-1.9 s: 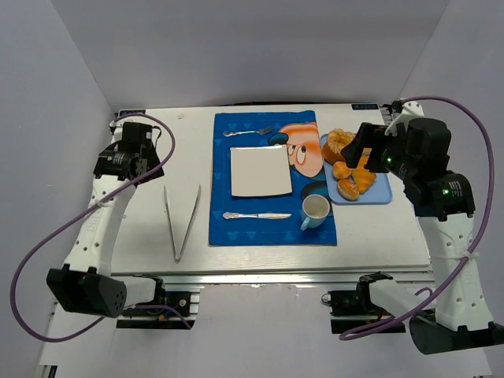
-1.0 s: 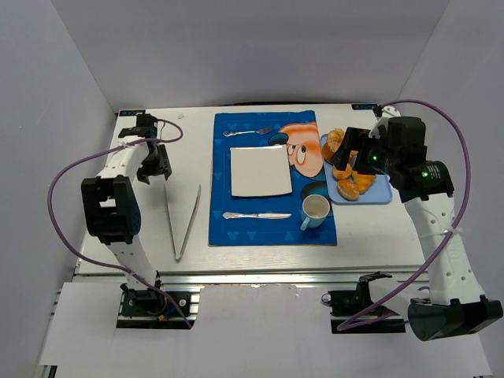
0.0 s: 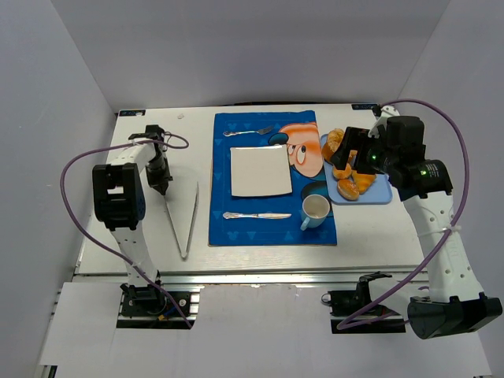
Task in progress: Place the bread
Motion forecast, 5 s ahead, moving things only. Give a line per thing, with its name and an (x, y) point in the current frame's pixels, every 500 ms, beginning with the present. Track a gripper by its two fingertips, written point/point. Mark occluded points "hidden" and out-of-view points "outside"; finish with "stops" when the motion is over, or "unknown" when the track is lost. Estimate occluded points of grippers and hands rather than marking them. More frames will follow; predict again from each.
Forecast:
metal tongs: (183, 218) (189, 199) (197, 180) (199, 183) (200, 186) (200, 188) (201, 191) (200, 194) (200, 195) hidden (277, 156)
robot's left gripper: (163, 194)/(163, 194) (157, 150)/(157, 150) (166, 158)/(166, 158) (168, 166)/(168, 166) (168, 167)/(168, 167) (169, 167)/(169, 167) (170, 172)/(170, 172) (169, 173)/(172, 170) (169, 167)/(171, 165) (163, 162)/(167, 159) (138, 154)/(143, 150)
robot's right gripper: (332, 158)/(357, 160) (298, 163)/(321, 160) (227, 187)/(251, 174) (196, 197)/(219, 181) (197, 204)/(220, 188) (196, 204)/(219, 190) (199, 201)/(216, 192) (202, 202)/(213, 196) (203, 202)/(214, 196) (203, 201)/(214, 195) (271, 149)/(283, 149)

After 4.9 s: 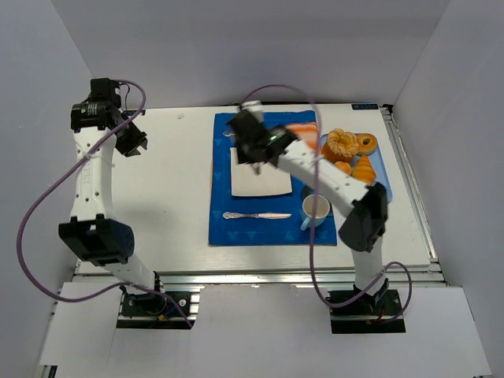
metal tongs: (245, 154) (360, 165) (364, 172) (368, 179) (375, 178) (382, 166) (307, 164) (278, 173) (270, 180) (271, 173) (224, 177)
croissant: (363, 174) (363, 174) (363, 174) (362, 174) (368, 169) (376, 154) (282, 150) (258, 163) (257, 171) stops
robot's left gripper: (139, 152)/(144, 148) (146, 161)/(151, 157) (155, 159)/(161, 155) (155, 158)/(161, 154) (156, 157)/(162, 153) (156, 157)/(162, 153) (156, 157)/(162, 153) (152, 163)/(159, 158) (152, 168)/(159, 163) (152, 168)/(158, 163) (145, 165)/(151, 159)
robot's right gripper: (243, 156)/(255, 155) (355, 165)/(368, 169) (371, 187)/(385, 194) (369, 185)/(384, 192) (369, 188)/(378, 192) (385, 166)/(393, 170) (303, 163)/(310, 165) (273, 178)/(280, 179) (268, 185)/(282, 184) (270, 176)/(285, 175) (219, 177)/(234, 174)

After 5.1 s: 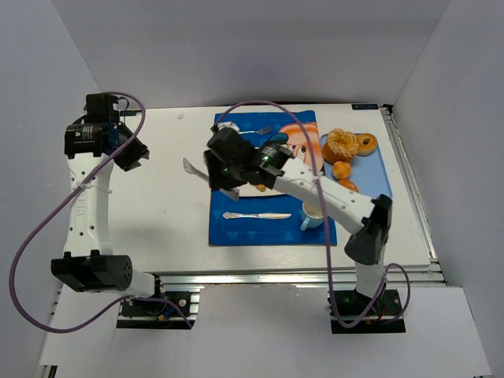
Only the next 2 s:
metal tongs: (210, 179) (188, 207) (182, 219) stops
robot's left gripper: (139, 162)/(146, 157) (127, 160)/(133, 153) (129, 165)/(136, 158) (112, 135)/(124, 123) (127, 185)/(138, 174)
robot's right gripper: (210, 185)/(225, 181) (178, 214)/(191, 212) (175, 228)/(196, 224) (194, 189)/(221, 185) (316, 136)/(344, 146)

